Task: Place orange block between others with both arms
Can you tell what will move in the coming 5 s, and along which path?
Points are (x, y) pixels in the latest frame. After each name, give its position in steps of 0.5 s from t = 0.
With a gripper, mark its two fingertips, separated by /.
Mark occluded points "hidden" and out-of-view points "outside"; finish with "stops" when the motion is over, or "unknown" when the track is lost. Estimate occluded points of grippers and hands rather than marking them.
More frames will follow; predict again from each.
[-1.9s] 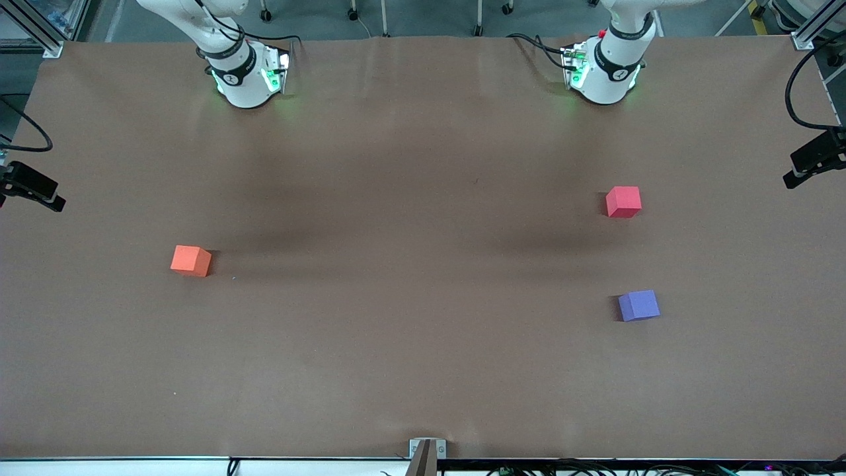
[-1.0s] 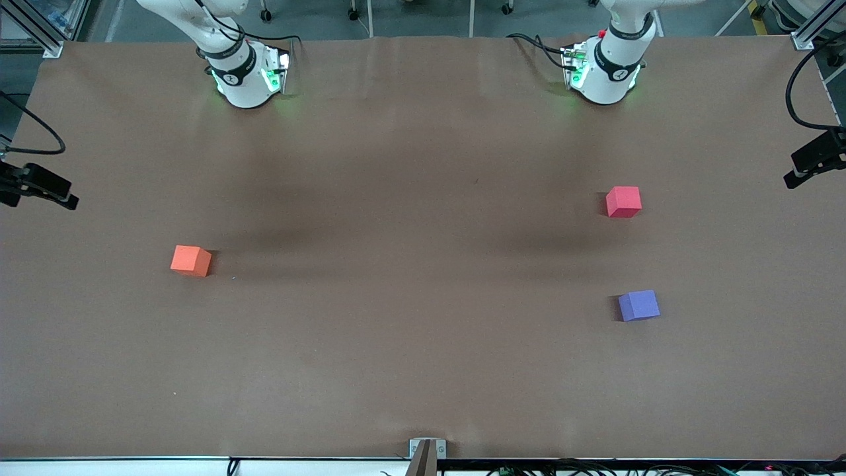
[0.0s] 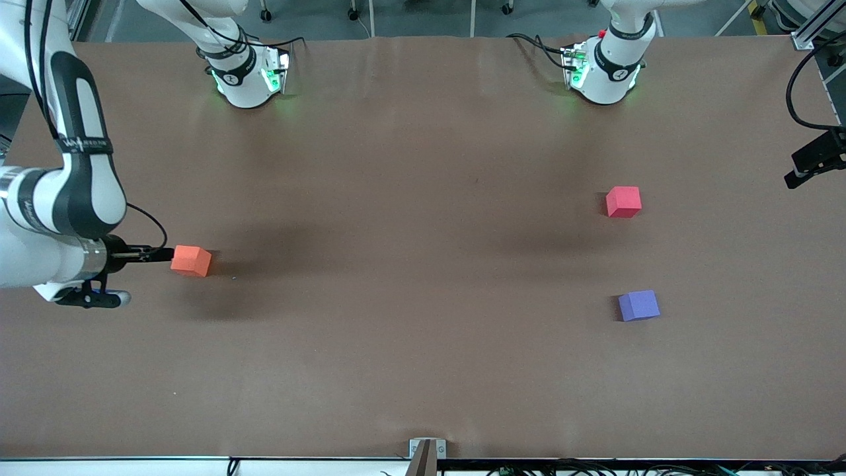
orange block: (192, 260) (192, 260) (192, 260) (192, 260) (192, 260) (192, 260) (192, 261) (214, 268) (308, 278) (367, 267) (427, 255)
robot's right gripper: (133, 250)/(171, 252) (157, 249)/(192, 251) (157, 256)/(192, 258) (161, 255)/(195, 258) (158, 258)/(192, 260) (165, 259)/(198, 261) (176, 259)/(199, 261) (189, 273)/(210, 271) (319, 283)/(338, 266) (405, 265)/(412, 246) (428, 262)/(429, 244)

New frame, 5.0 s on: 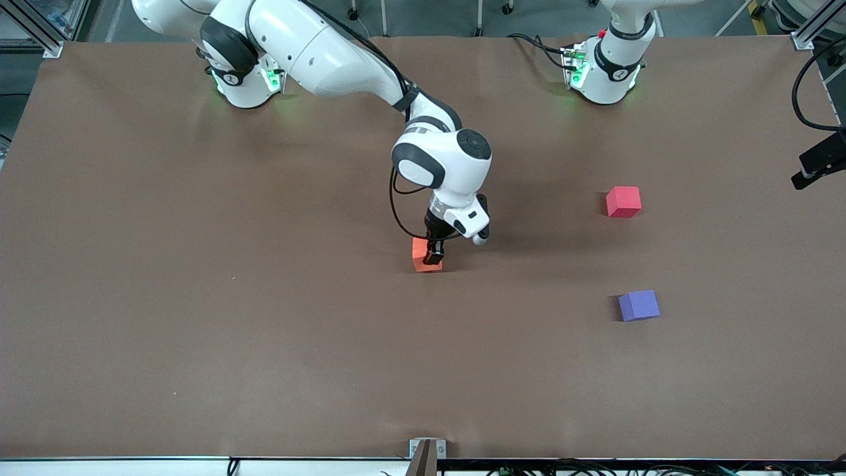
orange block: (427, 255) (425, 257) (423, 258) (423, 258) (423, 258) (423, 258) (423, 258) (423, 258) (423, 258) (441, 269) (545, 278)
robot's left gripper: (797, 185)/outside (797, 185)/outside (761, 197)/(819, 198) (620, 232)/(667, 232) (510, 262)/(551, 259) (436, 259)/(472, 253) (412, 259)/(447, 253) (408, 264)/(442, 258) (410, 266)/(434, 261) (428, 275)/(449, 268) (548, 287)/(571, 277)
robot's right gripper: (428, 262)/(428, 244) (424, 270)/(425, 240) (322, 293)/(347, 259) (125, 311)/(181, 295) (53, 287)/(108, 287) (0, 260)/(55, 266) outside/(45, 233) outside/(47, 211) outside/(50, 207) (14, 205)/(72, 208) (3, 206)/(61, 209)

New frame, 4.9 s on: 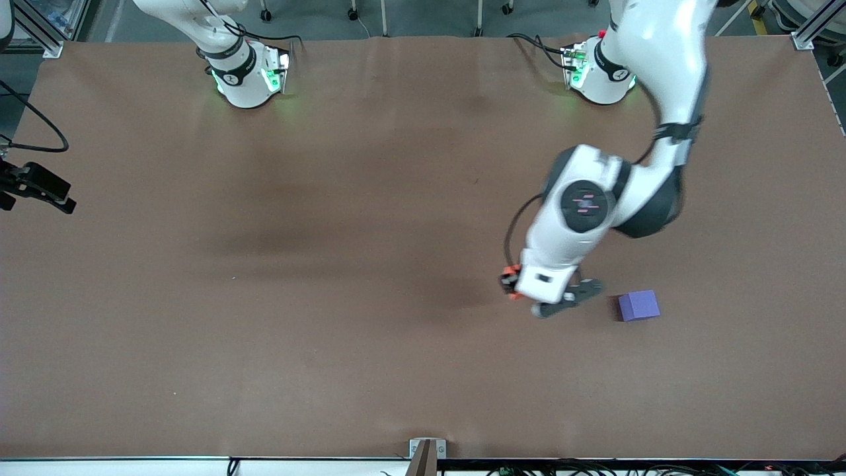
orange block: (521, 282) (610, 267) (642, 252) (636, 249) (634, 250) stops
robot's left gripper: (512, 289)/(535, 279) (607, 275)/(630, 265) (637, 261)/(659, 252) (626, 255)/(646, 248) (629, 257)/(650, 251) (620, 260)/(640, 255) (617, 260)/(641, 254) (628, 263)/(662, 255) (664, 252)/(707, 245) (709, 226)/(762, 223) (757, 201)/(818, 205)
robot's right gripper: (13, 206)/(70, 209) outside/(57, 203) outside/(54, 203) (4, 198)/(64, 199) (8, 193)/(66, 195) (14, 196)/(72, 197) (13, 197)/(71, 198) (21, 197)/(77, 198) stops

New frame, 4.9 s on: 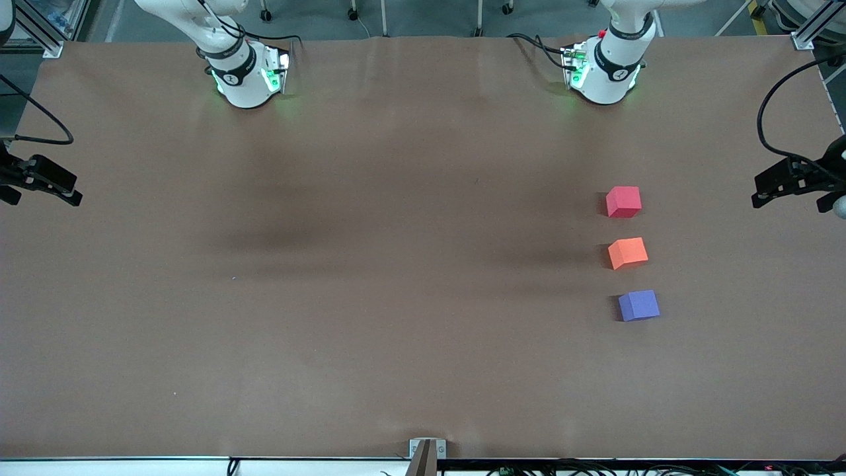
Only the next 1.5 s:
robot's left gripper: (756, 203)/(816, 207) (748, 200)/(805, 197) (744, 178)/(802, 178) (734, 185)/(791, 183)

